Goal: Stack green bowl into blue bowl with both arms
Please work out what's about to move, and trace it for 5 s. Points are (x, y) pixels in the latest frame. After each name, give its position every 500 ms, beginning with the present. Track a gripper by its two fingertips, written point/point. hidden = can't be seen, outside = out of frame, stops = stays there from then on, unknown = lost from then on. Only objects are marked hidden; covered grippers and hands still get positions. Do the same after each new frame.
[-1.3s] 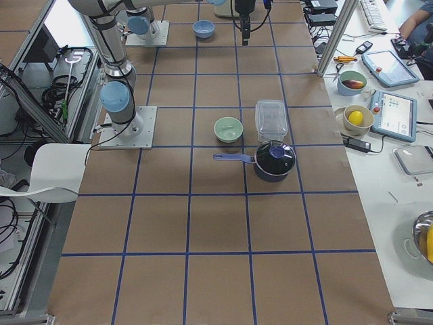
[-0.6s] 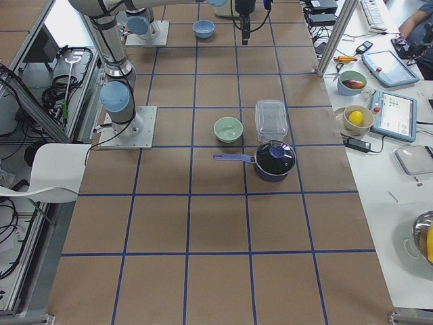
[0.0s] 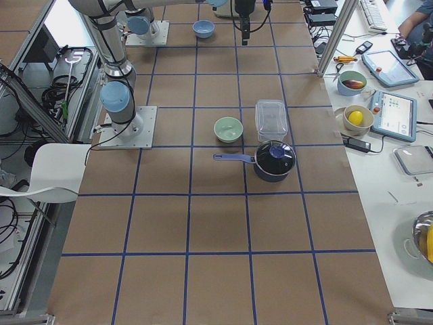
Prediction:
blue bowl: (204, 28) (204, 28) (204, 28) (205, 29) (207, 29) hidden (238, 59) (239, 60) (240, 63) stops
green bowl: (228, 129) (228, 129) (228, 129) (228, 129) (228, 129) (228, 129) (228, 129) (228, 129) (228, 129) (231, 115) (237, 91)
left gripper: outside outside outside (205, 37)/(205, 33) (212, 39)/(212, 37) (227, 47)/(227, 45) (238, 60)/(238, 56) (245, 56)/(244, 53) (250, 37)/(249, 33) outside outside
right gripper: (245, 45)/(246, 41) (244, 46)/(245, 42) (244, 46)/(245, 42) (244, 48)/(245, 44) (244, 60)/(245, 56) (242, 95)/(243, 90) (234, 126)/(234, 120) (229, 139)/(229, 134) (229, 139)/(229, 136) (231, 125)/(231, 122) (235, 100)/(236, 96)

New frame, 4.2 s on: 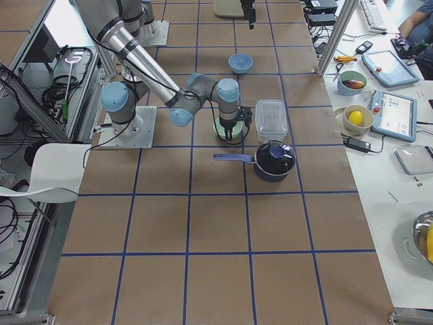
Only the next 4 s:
green bowl: (228, 129) (234, 105) (239, 80) (245, 55) (244, 56) (242, 59) stops
right gripper: (229, 139)/(229, 136) (233, 114)/(233, 111) (237, 89)/(237, 85) (241, 63)/(242, 60) (242, 62)/(243, 58) (243, 62)/(243, 59) (244, 60)/(245, 56) (245, 55)/(246, 51) (239, 57)/(240, 53)

